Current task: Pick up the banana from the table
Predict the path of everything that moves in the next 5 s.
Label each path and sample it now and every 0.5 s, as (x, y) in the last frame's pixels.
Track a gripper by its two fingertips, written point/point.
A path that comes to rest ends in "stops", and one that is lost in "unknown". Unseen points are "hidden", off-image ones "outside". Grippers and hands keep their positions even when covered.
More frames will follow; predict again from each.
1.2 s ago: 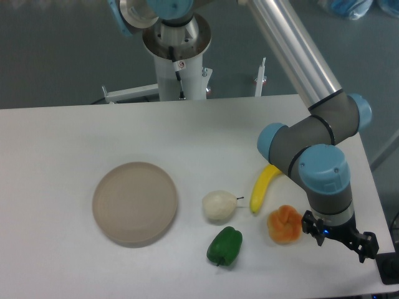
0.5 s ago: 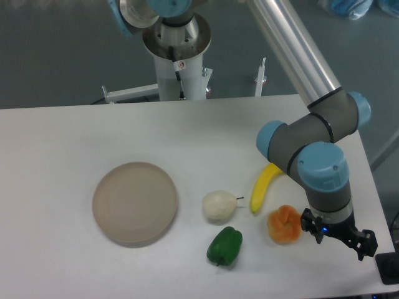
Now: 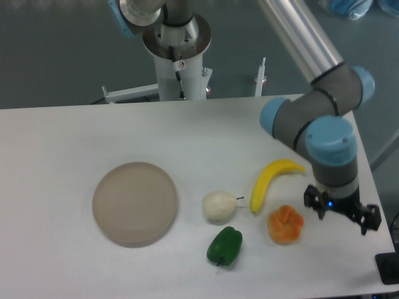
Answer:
yellow banana: (270, 179) (270, 179) (270, 179) (270, 179) (270, 179) (270, 179) (270, 179) (272, 178) (283, 176) (291, 178) (290, 185)
gripper: (365, 232)/(325, 218) (343, 181)/(309, 166) (308, 171)/(278, 155) (291, 171)/(262, 156) (288, 179)/(261, 163) (280, 181)/(255, 162) (277, 180)/(256, 165) (273, 176)/(264, 170) (288, 172)/(278, 167) (298, 172)/(287, 167) (295, 184)/(283, 178)

